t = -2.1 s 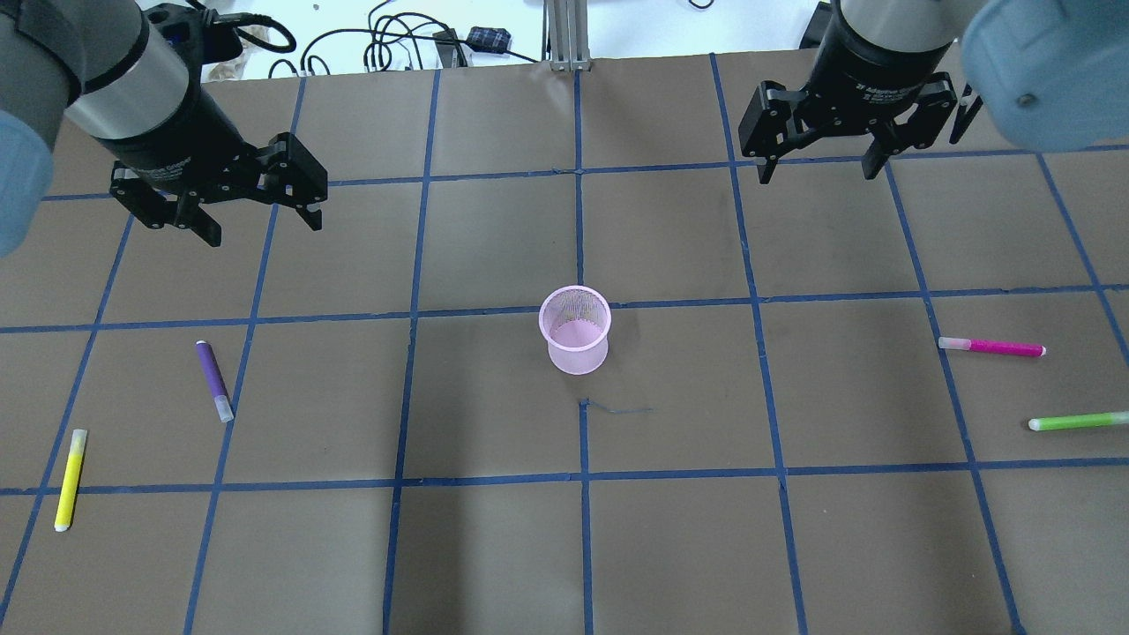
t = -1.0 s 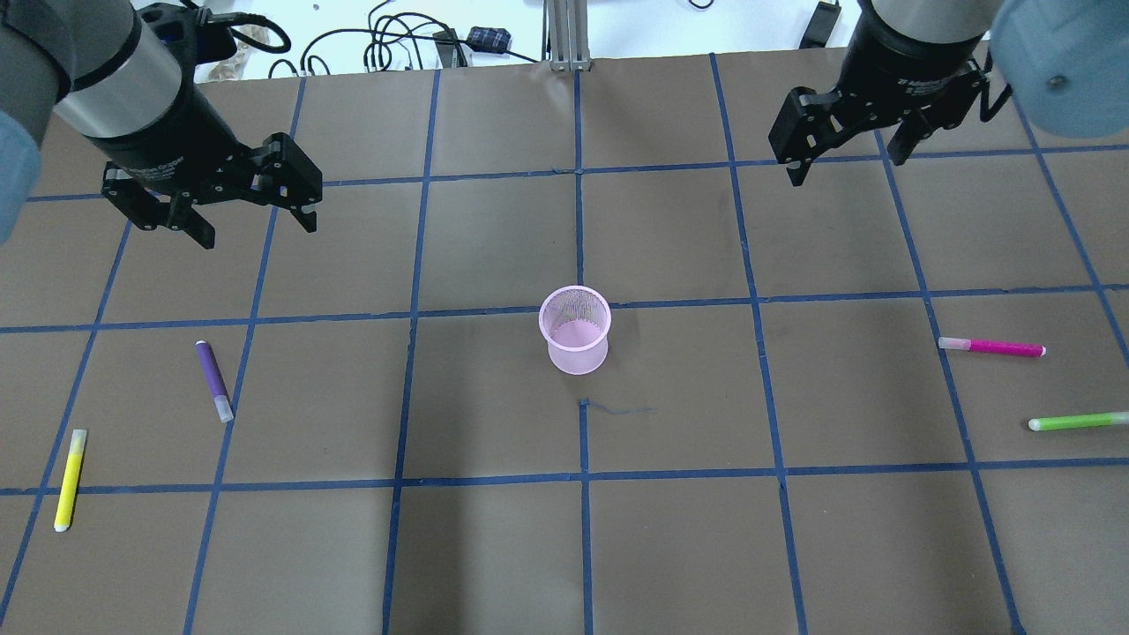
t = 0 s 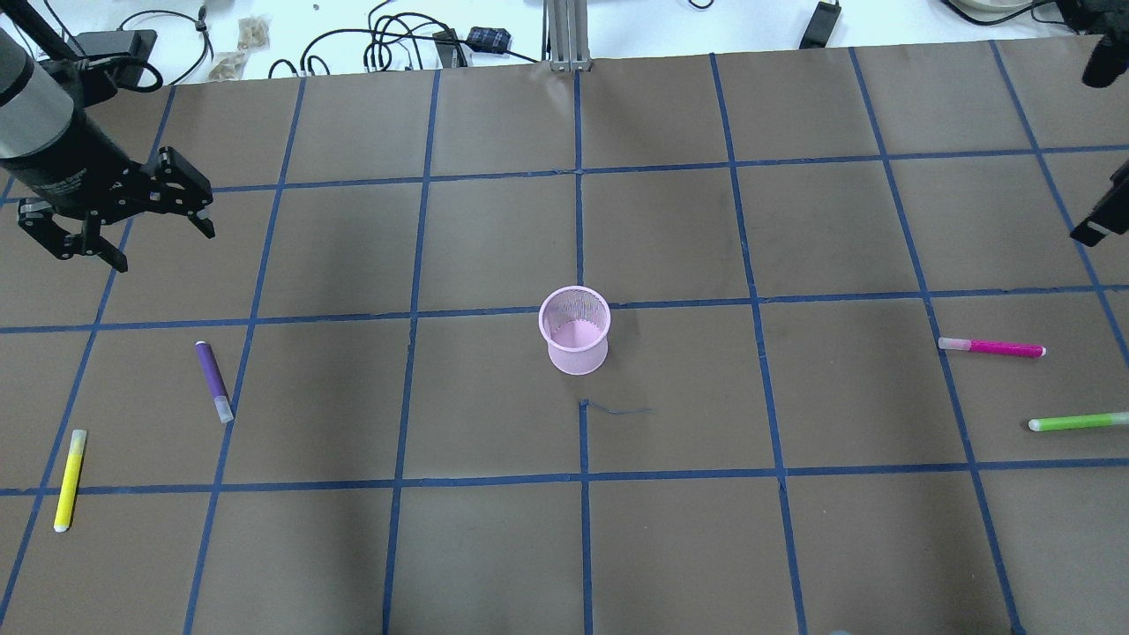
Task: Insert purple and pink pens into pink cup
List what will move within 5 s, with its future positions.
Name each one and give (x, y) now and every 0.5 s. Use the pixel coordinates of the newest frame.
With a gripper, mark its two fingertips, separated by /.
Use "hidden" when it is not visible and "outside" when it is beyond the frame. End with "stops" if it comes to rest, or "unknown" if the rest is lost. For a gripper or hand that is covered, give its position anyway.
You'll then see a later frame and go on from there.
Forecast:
purple pen: (213, 381) (213, 381) (213, 381) (213, 381) (213, 381) (213, 381) (213, 381) (213, 376) (187, 349) (153, 328) (148, 328)
pink pen: (991, 347) (991, 347) (991, 347) (991, 347) (991, 347) (991, 347) (991, 347) (994, 345) (999, 312) (954, 263) (832, 257)
robot's left gripper: (131, 265)/(210, 234) (99, 302)/(170, 268) (137, 340)/(200, 308) (156, 358)/(215, 327) (168, 361)/(223, 331) (180, 362)/(226, 337) (195, 361)/(219, 347) (201, 355)/(211, 350) (170, 321)/(181, 315) (137, 300)/(149, 295) (131, 299)/(143, 294)
robot's right gripper: (1082, 238)/(1122, 186) (1118, 271)/outside (1087, 317)/(1084, 260) (1049, 362)/(1040, 305) (1036, 371)/(1026, 320) (1029, 367)/(1021, 329) (1024, 365)/(1018, 334) (1023, 354)/(1021, 342) (1041, 327)/(1039, 315) (1002, 265)/(1000, 251) (890, 247)/(890, 234)

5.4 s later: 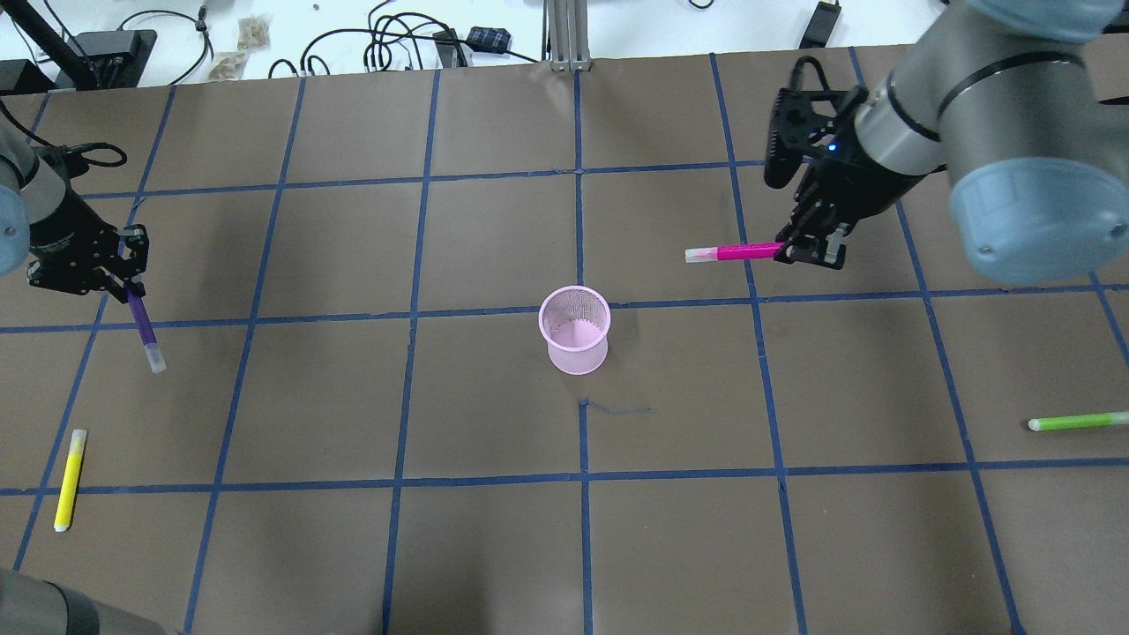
purple pen: (145, 328) (147, 330) (151, 329) (164, 300) (178, 271) (235, 212) (360, 192) (459, 218) (502, 239) (545, 264) (561, 296)
pink pen: (743, 252) (649, 272) (589, 306) (587, 314) (585, 321) stops
robot's left gripper: (130, 298)/(142, 293) (132, 300)/(144, 295) (136, 302)/(148, 297) (137, 299)/(149, 294) (151, 264)/(163, 260) (222, 172)/(235, 169) (338, 149)/(351, 144) (438, 179)/(450, 173) (487, 206)/(499, 199) (520, 226)/(531, 220) (533, 246)/(544, 240)
robot's right gripper: (785, 257)/(787, 243) (683, 275)/(684, 261) (626, 299)/(626, 286) (616, 316)/(616, 303) (616, 311)/(617, 269) (693, 228)/(707, 157) (789, 177)/(837, 113) (744, 163)/(833, 142) (737, 158)/(831, 152) stops

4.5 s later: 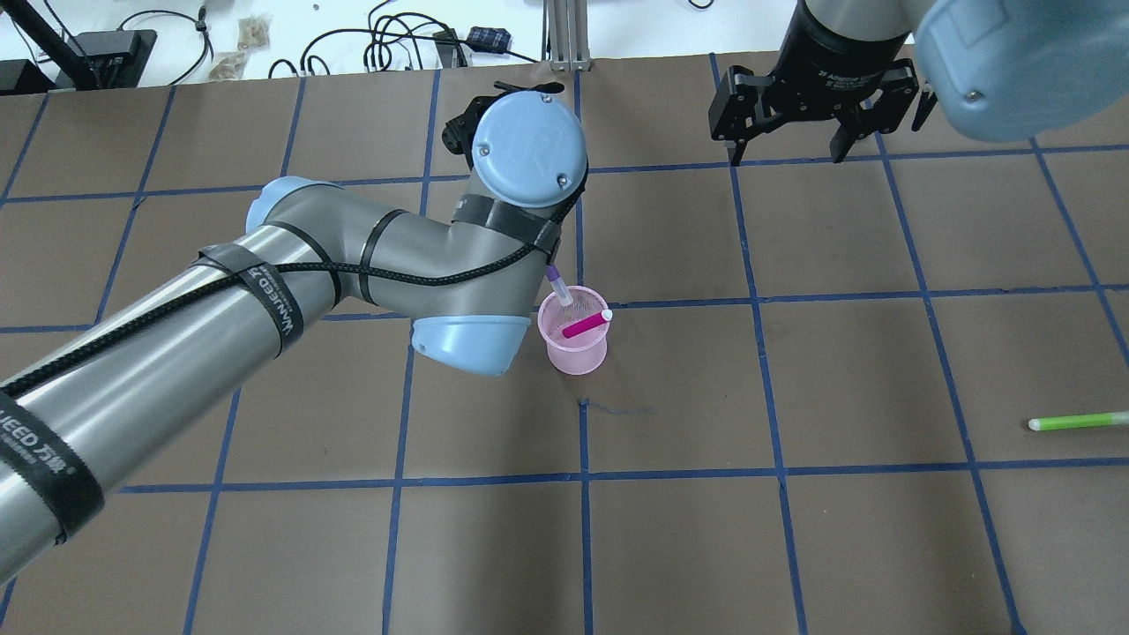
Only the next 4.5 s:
purple pen: (549, 266) (561, 296) hidden hidden (566, 319) stops
robot's left gripper: (521, 228)/(533, 222) (534, 247)/(545, 241) (540, 264)/(551, 258) (531, 272)/(560, 258) (505, 256)/(570, 229) (424, 211)/(495, 191) (278, 206)/(362, 196) (233, 223)/(325, 211) (233, 231)/(323, 232) (242, 233)/(331, 232)

